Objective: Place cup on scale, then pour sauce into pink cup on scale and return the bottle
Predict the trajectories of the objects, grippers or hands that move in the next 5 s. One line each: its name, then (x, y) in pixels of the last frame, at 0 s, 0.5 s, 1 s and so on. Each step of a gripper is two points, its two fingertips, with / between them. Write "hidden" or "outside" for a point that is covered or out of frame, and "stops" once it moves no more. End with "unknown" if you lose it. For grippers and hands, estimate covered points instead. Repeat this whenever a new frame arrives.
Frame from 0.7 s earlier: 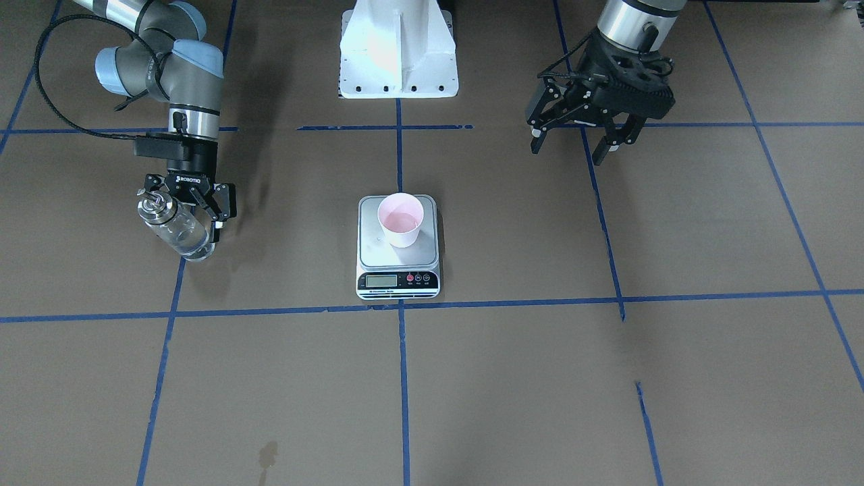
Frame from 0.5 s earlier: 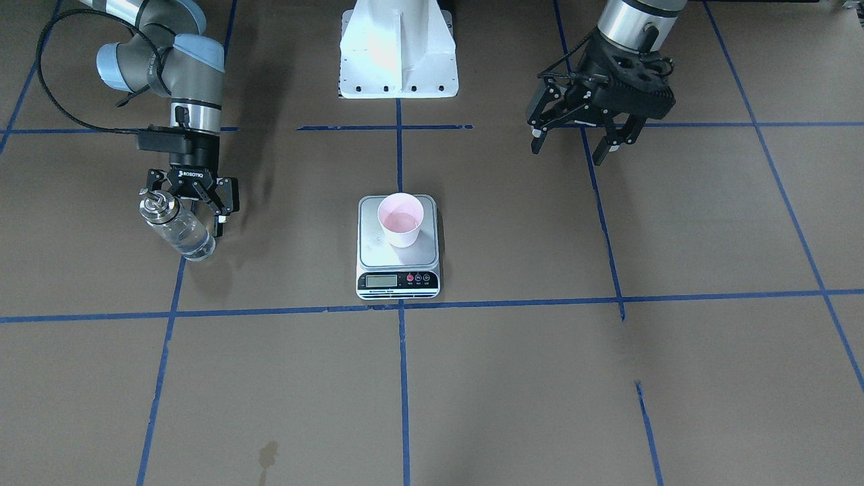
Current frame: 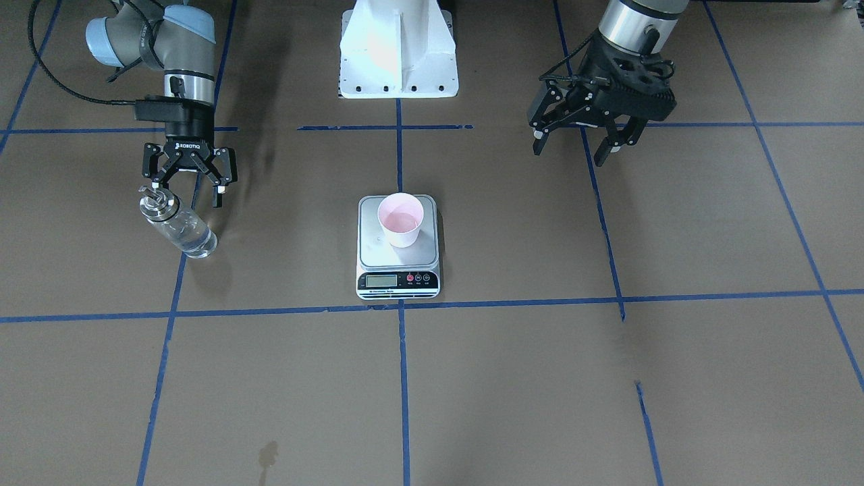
robot's left gripper: (594, 163)/(539, 152) (596, 164)/(540, 154) (598, 170)/(542, 160) (632, 193)/(573, 182) (727, 236)/(662, 221) outside/(829, 240) outside outside stops
robot's right gripper: (216, 209)/(167, 207) (213, 186)/(164, 186) (194, 167)/(142, 169) (150, 161)/(98, 171) (33, 193)/outside outside outside outside outside outside outside

